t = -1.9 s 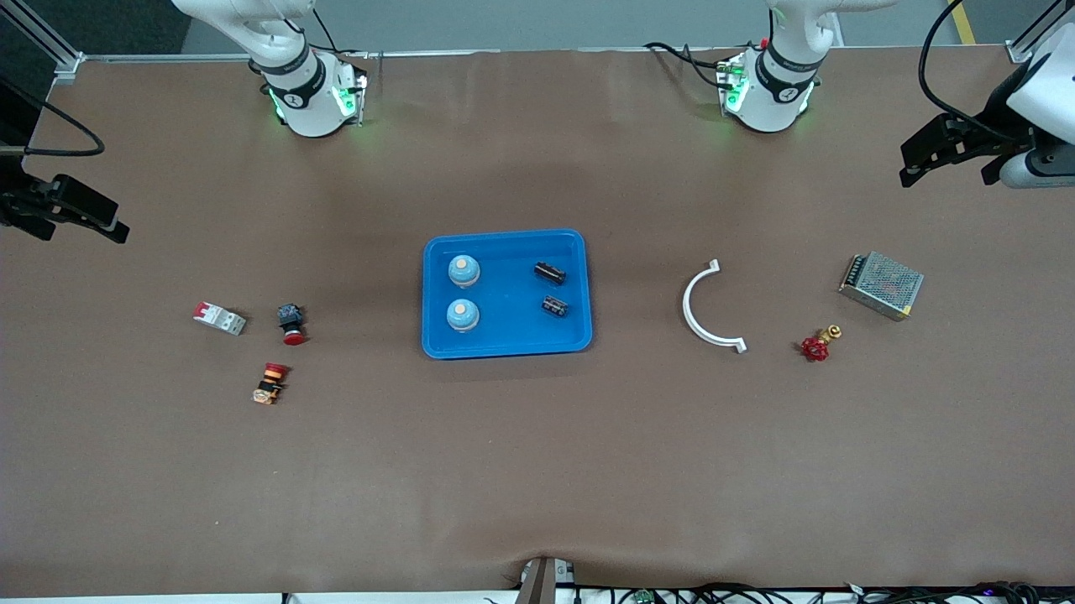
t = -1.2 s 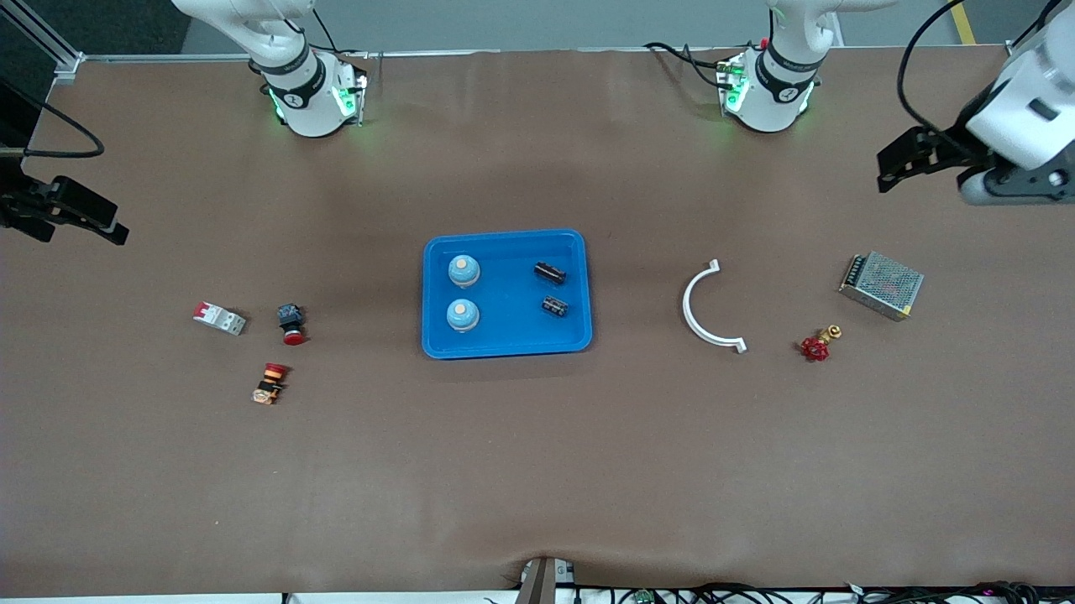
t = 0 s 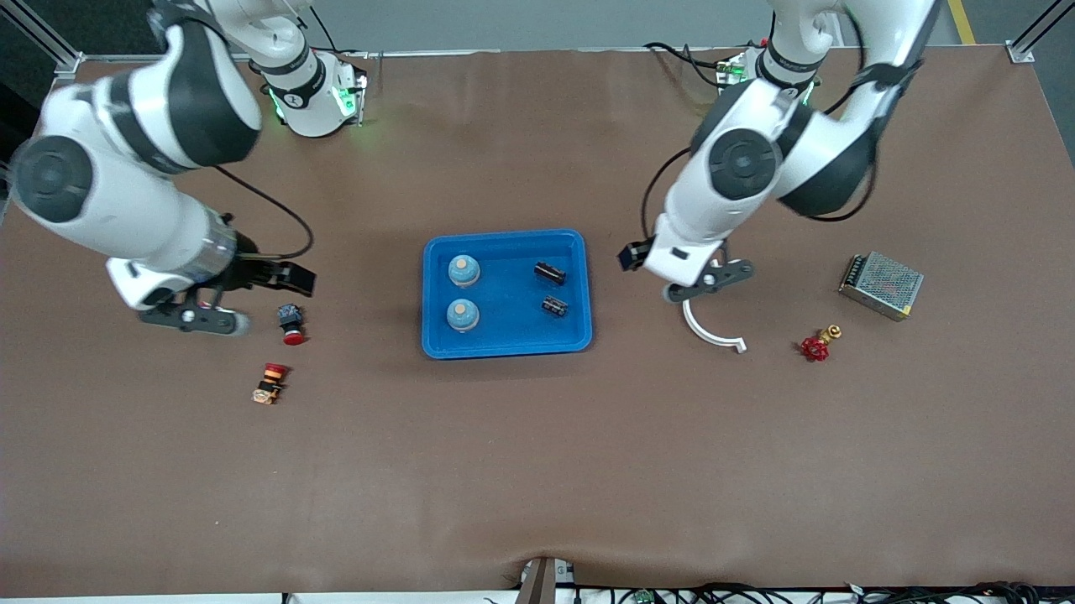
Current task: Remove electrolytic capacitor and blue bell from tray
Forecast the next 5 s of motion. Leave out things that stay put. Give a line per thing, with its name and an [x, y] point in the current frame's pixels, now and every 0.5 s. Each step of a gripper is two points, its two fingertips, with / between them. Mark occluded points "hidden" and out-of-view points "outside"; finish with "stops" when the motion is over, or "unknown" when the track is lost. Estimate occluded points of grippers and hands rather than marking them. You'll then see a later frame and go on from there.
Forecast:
blue bell: [464, 270] [464, 270] [464, 270] [464, 270] [464, 270] [464, 270] [464, 270] [464, 270] [428, 278] [375, 289] [268, 316]
robot's left gripper: [633, 267]/[681, 250] [566, 283]/[600, 261] [542, 286]/[567, 263] [537, 280]/[556, 262] [540, 278]/[550, 269] [577, 290]/[588, 279] [680, 299]/[692, 288] [761, 305]/[772, 295] [743, 306]/[753, 296] [731, 313]/[748, 292] [709, 333]/[735, 295]
robot's right gripper: [254, 283]/[309, 290] [318, 287]/[368, 294] [371, 278]/[415, 289] [402, 266]/[444, 278] [427, 259]/[465, 272] [443, 261]/[480, 274] [447, 259]/[484, 273] [456, 261]/[481, 272] [454, 261]/[480, 275] [359, 275]/[394, 283] [246, 302]/[284, 301]

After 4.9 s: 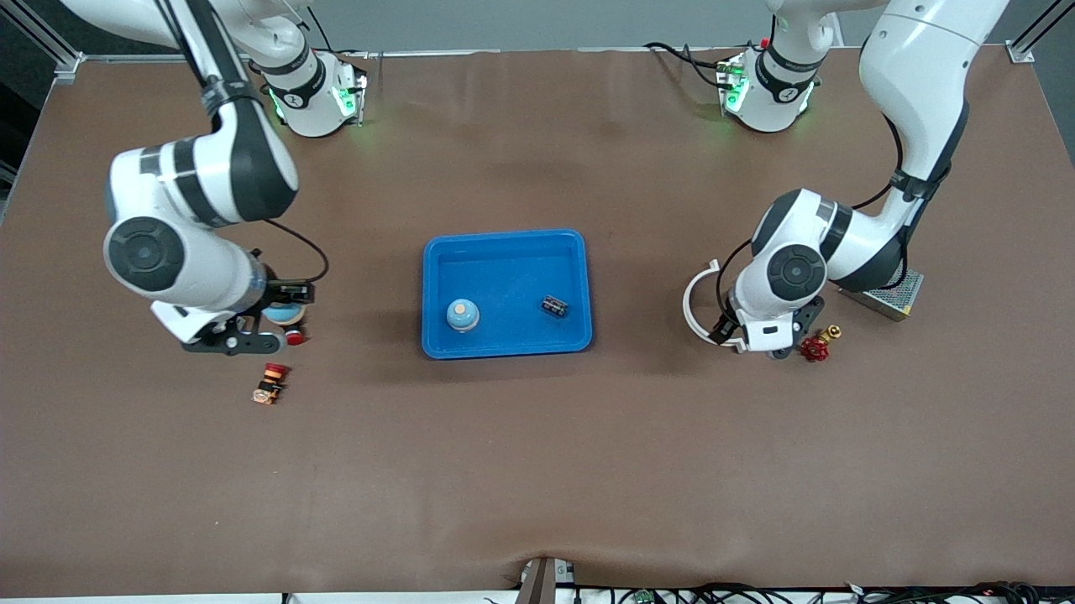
blue bell: [284, 310] [229, 329] [193, 346] [200, 361] [206, 373] [212, 378] [213, 381] [213, 383] [213, 383] hidden hidden
robot's left gripper: [719, 330]/[745, 294] [654, 326]/[675, 286] [562, 326]/[581, 286] [540, 317]/[559, 280] [544, 321]/[558, 291] [546, 318]/[552, 304] [592, 314]/[600, 299] [718, 312]/[728, 298] [800, 312]/[812, 299] [811, 297]/[822, 286] [804, 303]/[822, 285]
robot's right gripper: [268, 295]/[306, 297] [184, 327]/[221, 320] [175, 342]/[209, 335] [189, 357]/[220, 350] [185, 372]/[214, 365] [202, 374]/[229, 367] [200, 379]/[227, 372] [200, 382]/[229, 374] [195, 380]/[234, 369] [229, 360]/[273, 364] [319, 335]/[360, 358]

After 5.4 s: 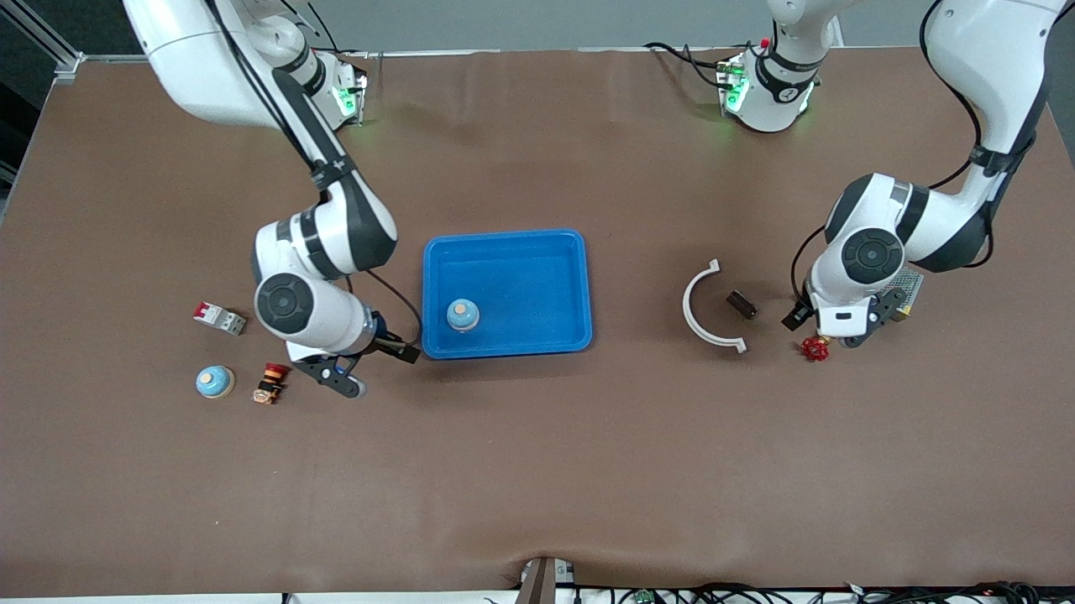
blue bell: [462, 314] [462, 314] [462, 314] [462, 314] [462, 314] [455, 315] [410, 317] [332, 305] [259, 277] [218, 275] [218, 274]
robot's left gripper: [796, 319]/[827, 286] [838, 353]/[875, 314] [917, 352]/[975, 323] [941, 314]/[1018, 297] [929, 250]/[1009, 235] [945, 201]/[1024, 191] [907, 188]/[985, 182] stops
robot's right gripper: [371, 330]/[411, 352] [418, 321]/[456, 344] [427, 314]/[461, 336] [449, 306]/[483, 328] [450, 309]/[480, 328] [451, 312]/[474, 329] [398, 321]/[426, 337] [306, 303]/[340, 312] [237, 275]/[271, 279] [209, 278]/[240, 279] [189, 272]/[218, 272]

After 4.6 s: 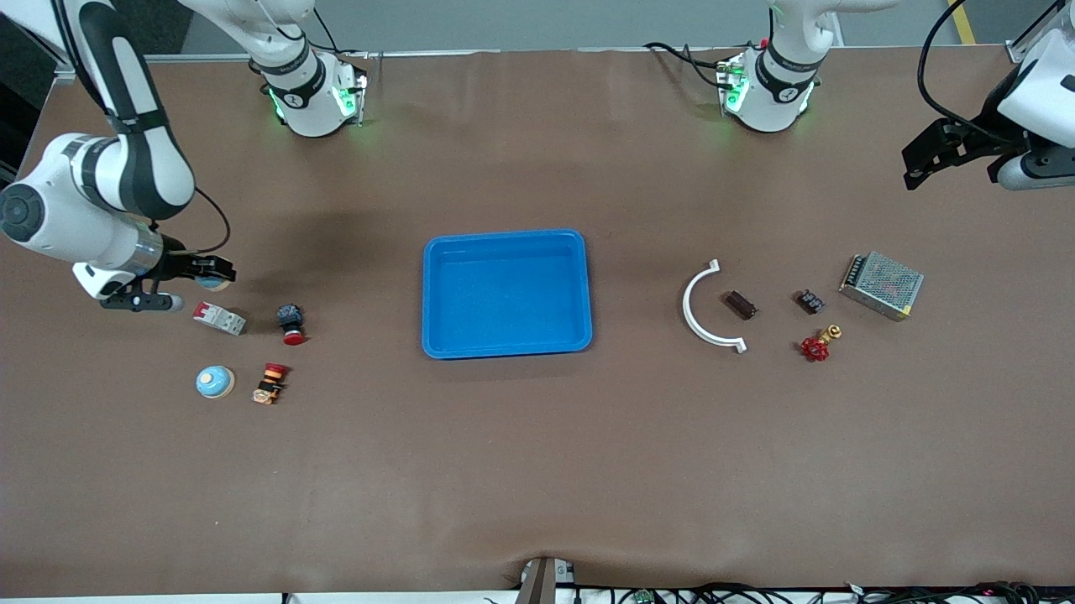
blue bell: [213, 275] [218, 274] [223, 273] [237, 279] [242, 280] stops
robot's right gripper: [203, 276]/[233, 277] [191, 273]/[221, 272] [213, 276]/[242, 275] [227, 280]/[255, 278] [231, 283]/[259, 281] [233, 285]/[261, 284] [232, 286]/[260, 285] [232, 286]/[261, 285] [220, 282]/[258, 280] [165, 290]/[209, 285] [138, 305]/[186, 299]

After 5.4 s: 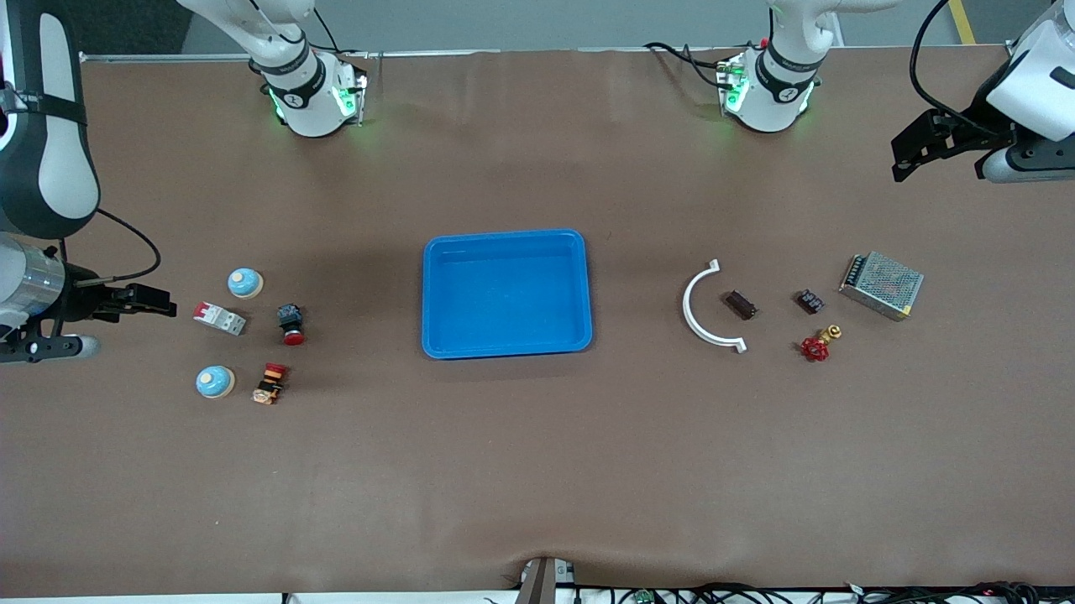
robot's right gripper: [121, 317]/[173, 311] [119, 319]/[173, 316] [130, 291]/[187, 295] [117, 247]/[176, 250] [86, 221]/[151, 225] [68, 227]/[134, 235] [71, 233]/[138, 240] [72, 232]/[137, 239] [78, 233]/[143, 241] [87, 236]/[150, 244] [78, 240]/[145, 248]

